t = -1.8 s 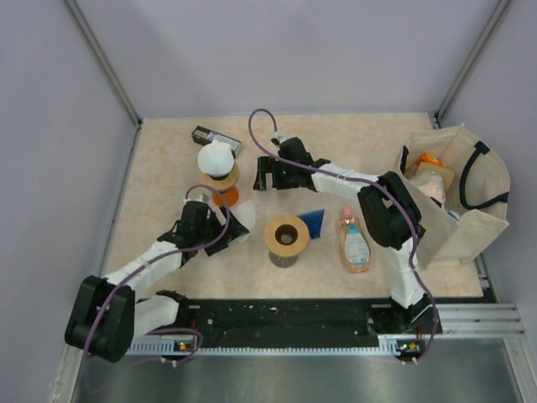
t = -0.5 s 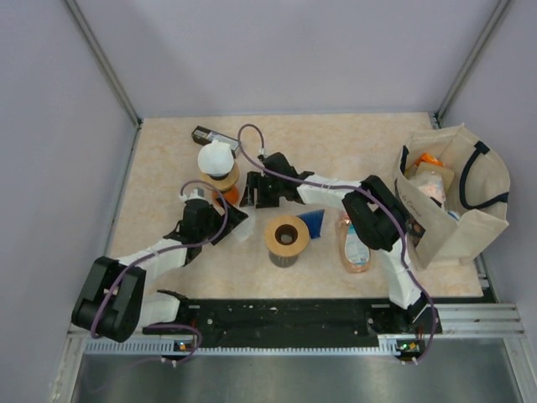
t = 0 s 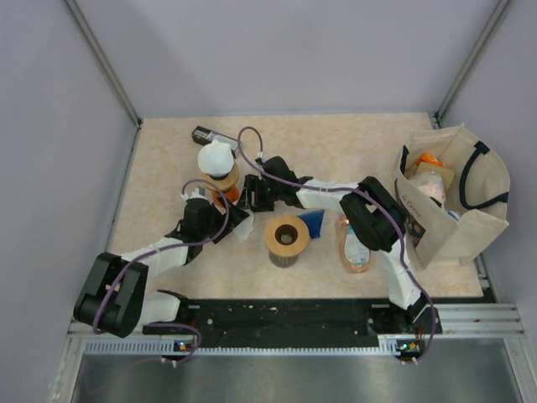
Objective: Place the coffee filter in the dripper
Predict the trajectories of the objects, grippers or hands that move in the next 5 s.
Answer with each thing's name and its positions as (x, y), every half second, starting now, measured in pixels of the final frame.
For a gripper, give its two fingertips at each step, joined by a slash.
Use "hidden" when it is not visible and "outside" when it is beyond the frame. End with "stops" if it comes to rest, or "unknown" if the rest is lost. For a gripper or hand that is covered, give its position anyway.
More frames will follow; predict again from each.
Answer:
white paper coffee filter: (243, 221) (240, 217) (239, 211) (246, 196) (272, 197) (280, 207) stops
robot's left gripper: (231, 229)/(248, 214) (231, 229)/(248, 214) (230, 231)/(247, 217) (221, 217)/(241, 214) (249, 204)/(262, 214) (271, 211)/(277, 221) (275, 214)/(275, 214) stops
robot's right gripper: (236, 209)/(249, 210) (237, 206)/(244, 208) (240, 208)/(240, 208) (245, 186)/(245, 186) (284, 193)/(284, 193) (287, 204)/(287, 204) (290, 201)/(300, 190) (313, 213)/(331, 197) (307, 216)/(323, 201) stops

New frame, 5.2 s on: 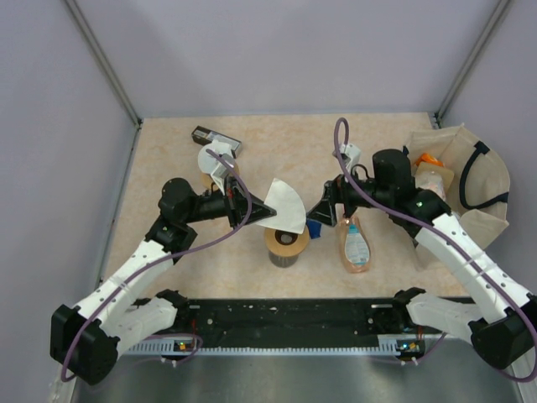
white paper coffee filter: (284, 207) (284, 209) (284, 205) (285, 194) (288, 181) (302, 163) (300, 162) (300, 164) (300, 166) (300, 169) (299, 172)
robot's left gripper: (276, 210)/(276, 210) (276, 210)/(276, 210) (277, 210)/(277, 210) (278, 207)/(278, 207) (260, 188)/(275, 198) (260, 163)/(281, 164) (282, 163)/(303, 164) (282, 166)/(299, 166) (284, 164)/(301, 163) (287, 167)/(301, 166) (290, 166)/(292, 166)
robot's right gripper: (307, 214)/(323, 199) (303, 216)/(315, 200) (292, 213)/(298, 201) (286, 212)/(286, 211) (295, 185)/(296, 185) (310, 176)/(311, 175) (308, 175)/(308, 175) (305, 175)/(306, 175) (308, 173)/(309, 173) (307, 173)/(308, 173) (310, 167)/(311, 167)

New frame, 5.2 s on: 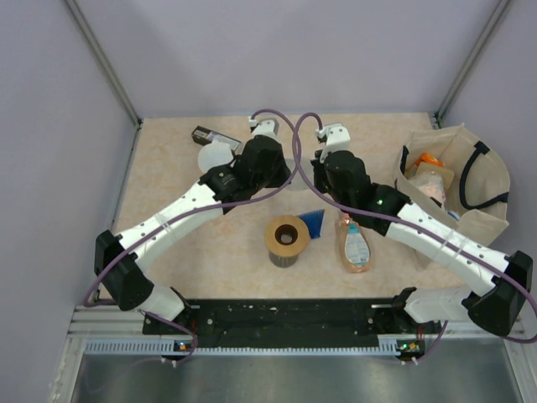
white paper coffee filter: (298, 174) (300, 179) (300, 190) (295, 215) (290, 226) stops
robot's left gripper: (287, 172)/(288, 172) (285, 184)/(287, 184) (256, 186)/(285, 190) (199, 189)/(230, 182) (193, 202)/(222, 192) (196, 204)/(224, 194) (197, 206)/(225, 197) (196, 206)/(224, 196) (192, 208)/(220, 198) stops
robot's right gripper: (315, 168)/(316, 168) (319, 168)/(319, 168) (316, 183)/(316, 182) (305, 219)/(305, 219) (299, 230)/(299, 230) (295, 229)/(296, 229) (291, 228)/(302, 223) (299, 210)/(310, 203) (283, 221)/(284, 219) (287, 231)/(288, 229) (286, 235)/(288, 233)

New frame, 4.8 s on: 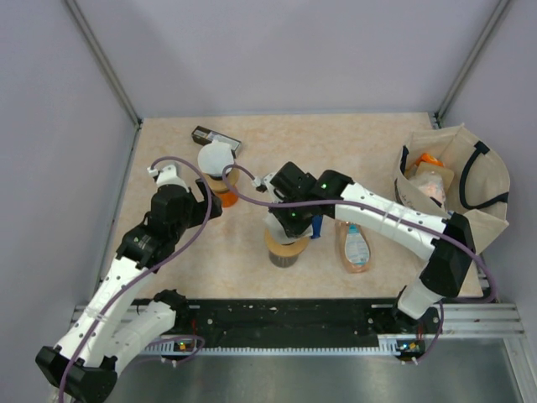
white paper coffee filter: (286, 227) (285, 229) (285, 229) (285, 229) (286, 228) (286, 227) (311, 182) (328, 180) (332, 191) stops
robot's right gripper: (288, 234)/(289, 233) (286, 238)/(287, 237) (283, 238)/(285, 236) (283, 238)/(284, 236) (283, 214)/(291, 208) (294, 219)/(301, 213) (318, 174)/(319, 173) (320, 184)/(341, 183) (312, 201)/(336, 202) (316, 209)/(332, 211) (322, 212)/(322, 212)

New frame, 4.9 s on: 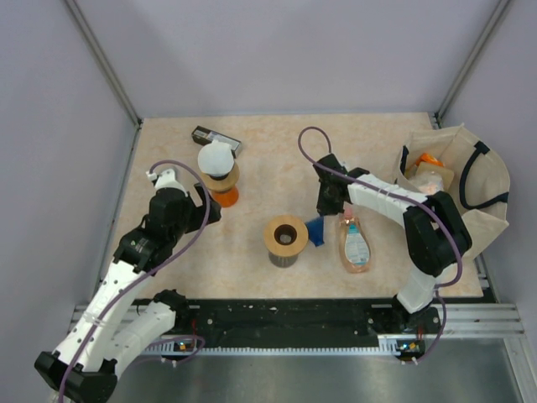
blue ribbed cone dripper: (313, 231) (312, 232) (310, 234) (310, 234) (310, 234) (311, 234) (310, 223) (295, 191) (289, 207) (282, 222) (276, 221)
robot's left gripper: (190, 215)/(218, 205) (188, 216)/(216, 206) (188, 216)/(217, 207) (183, 218)/(212, 208) (180, 219)/(210, 209) (180, 219)/(210, 209) (180, 219)/(210, 209) (190, 213)/(219, 204) (223, 208)/(245, 201) (256, 216)/(273, 212) (266, 224)/(272, 223)
robot's right gripper: (322, 213)/(323, 213) (324, 199)/(324, 200) (309, 200)/(319, 185) (318, 205)/(308, 184) (315, 236)/(301, 220) (313, 236)/(309, 232) (325, 226)/(325, 226) (307, 206)/(306, 205) (296, 229)/(295, 228) (295, 236)/(294, 235) (286, 235)/(286, 234)

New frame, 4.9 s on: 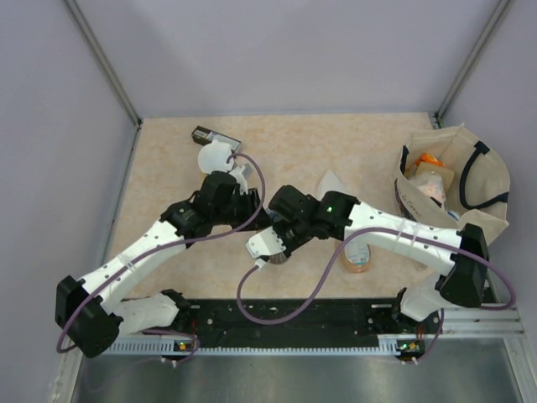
robot's left gripper: (265, 224)/(273, 223) (264, 223)/(264, 223) (263, 222)/(264, 222) (261, 222)/(262, 222) (264, 221)/(264, 221) (265, 220)/(265, 220) (257, 221)/(265, 222) (234, 193)/(266, 196) (171, 208)/(204, 200) (167, 221)/(200, 211) (167, 222)/(199, 211)
robot's right gripper: (287, 235)/(286, 234) (280, 239)/(279, 238) (277, 241)/(277, 240) (276, 243)/(275, 240) (281, 252)/(274, 236) (291, 243)/(282, 208) (302, 185)/(326, 156) (323, 173)/(354, 168) (320, 177)/(348, 175) (323, 190)/(345, 185) (337, 187)/(337, 187)

